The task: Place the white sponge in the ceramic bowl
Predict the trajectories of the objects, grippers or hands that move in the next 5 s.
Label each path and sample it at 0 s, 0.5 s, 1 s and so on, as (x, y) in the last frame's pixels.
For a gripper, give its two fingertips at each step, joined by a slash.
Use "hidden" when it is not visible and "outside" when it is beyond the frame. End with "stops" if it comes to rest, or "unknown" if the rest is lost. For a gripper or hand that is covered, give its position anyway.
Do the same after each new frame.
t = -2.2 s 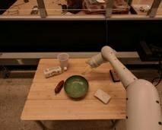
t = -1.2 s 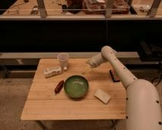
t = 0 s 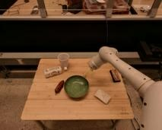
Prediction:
robot's right gripper: (87, 65)/(84, 77) (92, 69)/(89, 83) (96, 77)/(93, 92) (98, 83)/(96, 99) (99, 88)/(97, 101) (98, 89)/(96, 97) (97, 81)/(96, 86) (96, 82)/(95, 88) (89, 84)/(88, 89) (99, 83)/(95, 96) (105, 83)/(99, 97)

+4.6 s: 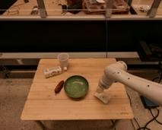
white sponge: (103, 96) (103, 96) (103, 96) (103, 96) (102, 97) (102, 95) (103, 95) (103, 88) (92, 83) (84, 83) (81, 84)
robot's right gripper: (101, 83)/(96, 97) (105, 84)/(100, 97) (105, 89)/(100, 101) (104, 90)/(99, 103) (103, 90)/(99, 102) (103, 93)/(101, 98) (102, 95)/(102, 97) (102, 87)/(101, 89) (91, 83)/(91, 85) (84, 82)/(83, 86) (81, 81)/(79, 88)

